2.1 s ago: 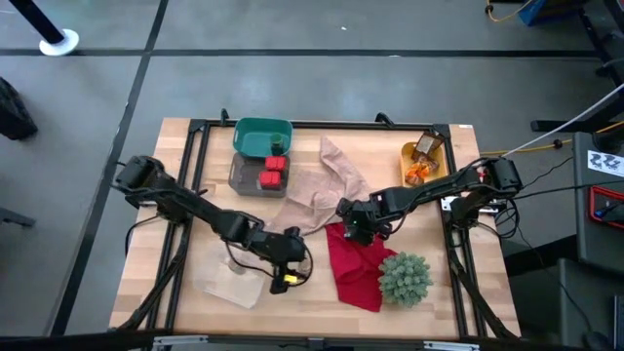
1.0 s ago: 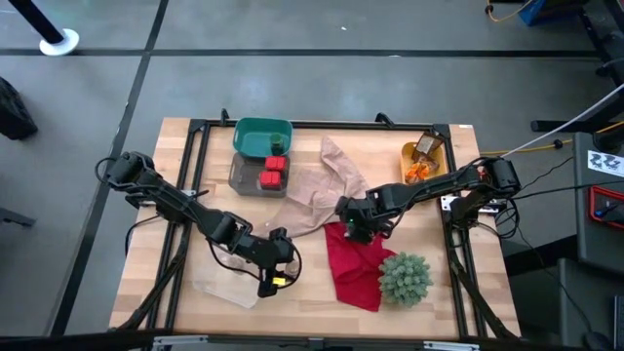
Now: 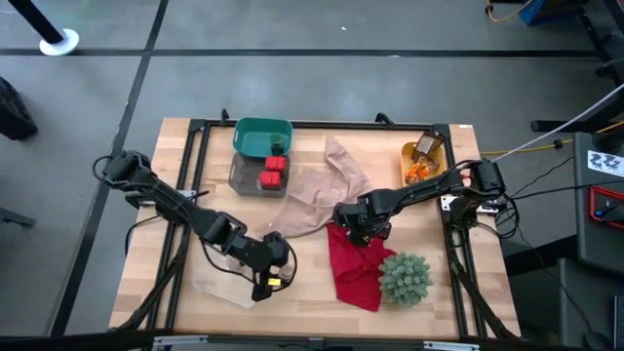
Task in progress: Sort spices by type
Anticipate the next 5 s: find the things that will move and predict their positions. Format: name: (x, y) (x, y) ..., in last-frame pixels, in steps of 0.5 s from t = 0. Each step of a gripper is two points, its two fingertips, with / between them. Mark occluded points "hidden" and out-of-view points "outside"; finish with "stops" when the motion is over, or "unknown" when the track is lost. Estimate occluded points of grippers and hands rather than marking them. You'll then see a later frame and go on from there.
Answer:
green-capped spice bottle: hidden hidden hidden hidden (344, 231) (323, 223) (290, 186) (281, 159) stops
silver-capped spice jar: (284, 270) (253, 276) stops
robot's left gripper: (290, 272)/(288, 285) (249, 275)/(253, 286) (254, 271)/(259, 282) (254, 269)/(260, 281) (255, 268)/(260, 281) (265, 238)/(269, 253) (263, 197)/(269, 211) (256, 156)/(262, 171) (272, 152)/(277, 167) (278, 149)/(282, 164) (278, 148)/(283, 164)
robot's right gripper: (360, 230)/(348, 224) (359, 230)/(348, 224) (359, 230)/(348, 224) (359, 230)/(348, 224) (357, 230)/(346, 224) (335, 225)/(325, 216) (288, 186)/(283, 173) (279, 158)/(278, 143) (278, 163)/(276, 149) stops

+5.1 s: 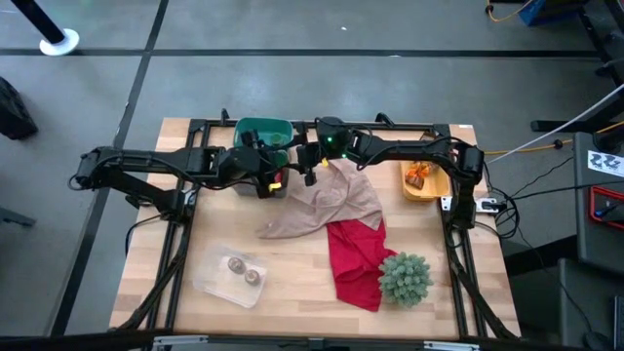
green-capped spice bottle: (280, 159) (280, 161) (280, 161) (277, 159) (270, 146) (261, 142) stops
robot's left gripper: (278, 146)/(283, 162) (281, 147)/(286, 165) (283, 151)/(286, 164) (282, 150)/(285, 162) (264, 135)/(270, 147) (256, 126)/(262, 135) (260, 131)/(267, 139) (262, 132)/(269, 141) (257, 133)/(265, 141) stops
robot's right gripper: (279, 167)/(277, 153) (279, 169)/(276, 154) (278, 169)/(276, 154) (278, 165)/(277, 147) (289, 145)/(291, 128) (317, 127)/(323, 111) (349, 136)/(354, 120) (373, 147)/(381, 133) (384, 155)/(391, 141) (388, 161)/(395, 147) (393, 169)/(399, 156)

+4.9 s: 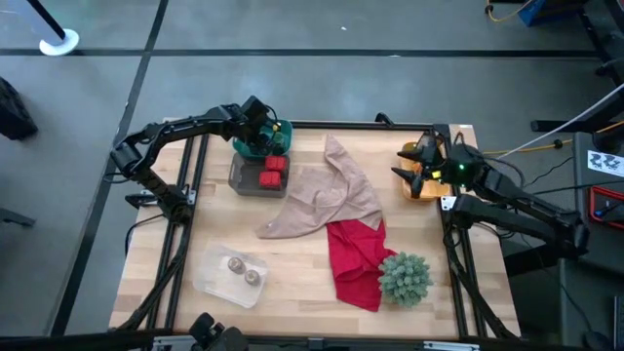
robot's left gripper: (254, 135)/(263, 142) (254, 135)/(263, 143) (254, 135)/(263, 142) (254, 135)/(263, 142) (254, 135)/(263, 142) (254, 136)/(264, 141) (256, 134)/(269, 141) (258, 128)/(271, 139) (250, 146)/(258, 162) (261, 165)/(266, 181) (253, 170)/(255, 186)
robot's right gripper: (391, 167)/(397, 153) (395, 178)/(400, 166) (395, 185)/(400, 173) stops

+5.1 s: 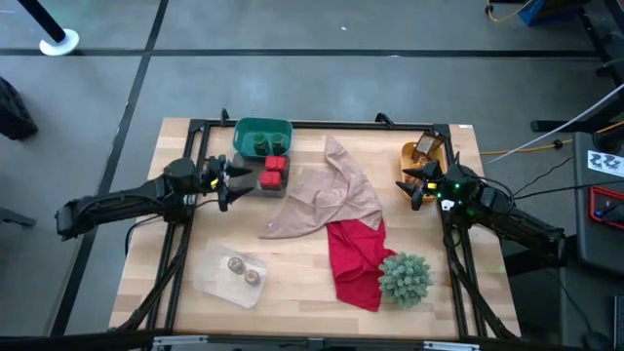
robot's left gripper: (253, 173)/(254, 188) (251, 182)/(247, 200) (238, 198)/(226, 218) (240, 190)/(231, 212) (240, 188)/(232, 209) (243, 188)/(236, 209) (247, 176)/(247, 195) stops
robot's right gripper: (396, 183)/(403, 172) (396, 183)/(403, 172) (396, 183)/(403, 172) (394, 198)/(393, 184) (391, 193)/(391, 178) (390, 195)/(390, 181) (389, 186)/(392, 172) stops

